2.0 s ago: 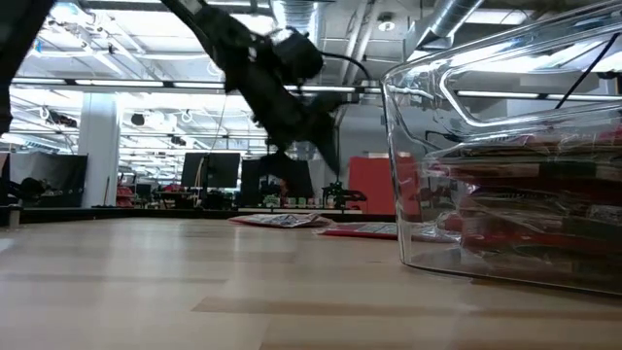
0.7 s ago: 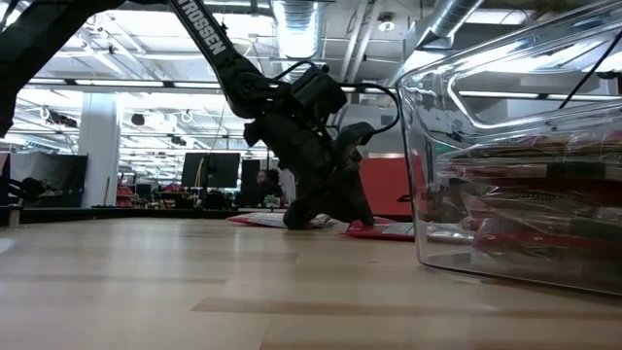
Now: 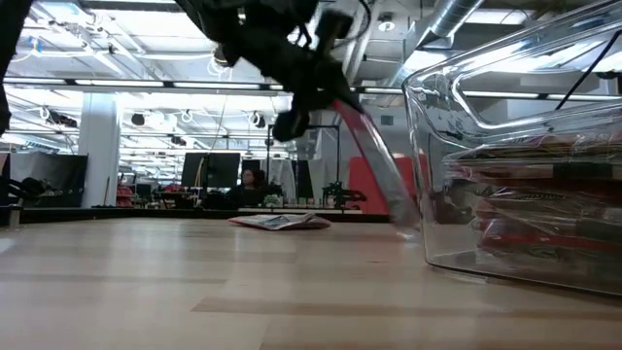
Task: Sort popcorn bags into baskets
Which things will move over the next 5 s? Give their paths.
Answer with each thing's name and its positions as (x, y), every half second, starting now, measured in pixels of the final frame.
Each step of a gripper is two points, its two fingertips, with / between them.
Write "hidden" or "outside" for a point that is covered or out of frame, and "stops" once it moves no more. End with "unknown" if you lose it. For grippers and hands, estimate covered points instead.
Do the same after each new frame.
red popcorn bag: (381, 167) (400, 64) (442, 27) (505, 21) (587, 51) (588, 39) (587, 34) (586, 43) (590, 55) (587, 104) (587, 104)
clear plastic basket: (527, 159) (527, 159) (527, 159) (527, 159) (527, 159) (548, 158) (566, 157) stops
robot's left gripper: (362, 114)/(362, 114) (390, 20)/(390, 20) outside outside outside outside outside outside outside outside (249, 35)/(263, 18)

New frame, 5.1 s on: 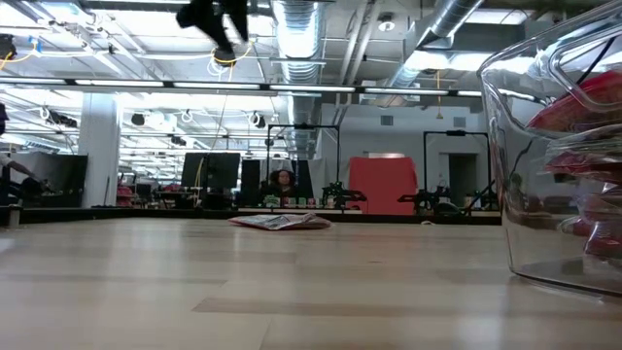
red popcorn bag: (281, 222) (281, 222) (281, 222) (285, 222) (301, 222) (308, 214) (304, 178) (317, 90) (333, 38) (420, 5) hidden
robot's left gripper: (236, 52)/(250, 42) (239, 142)/(251, 134) (236, 213)/(251, 203) (246, 228)/(262, 217) (256, 237)/(266, 228) (260, 229)/(261, 228) (283, 133)/(283, 133) (316, 9)/(316, 9) outside outside outside

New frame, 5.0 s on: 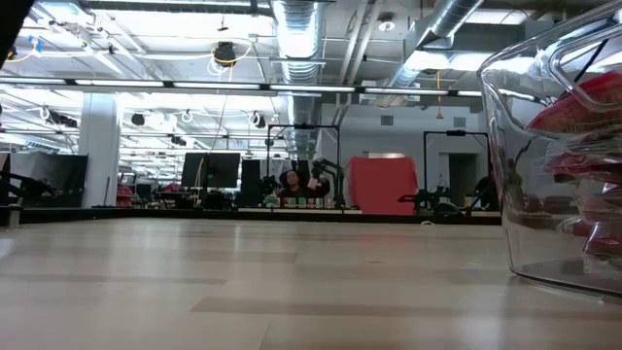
red popcorn bag: (587, 104) (587, 110) (570, 136) (560, 126) stops
red popcorn bag: hidden (601, 60) (612, 103) (605, 99) stops
clear plastic basket: (566, 157) (566, 157) (566, 157) (555, 156) stops
robot's left gripper: outside outside outside outside outside outside outside outside (153, 44)/(153, 44) (153, 88)/(153, 88) (154, 89)/(154, 89)
robot's right gripper: outside outside outside outside outside outside outside outside (497, 52)/(494, 59) (491, 81)/(488, 87) (490, 83)/(487, 89)

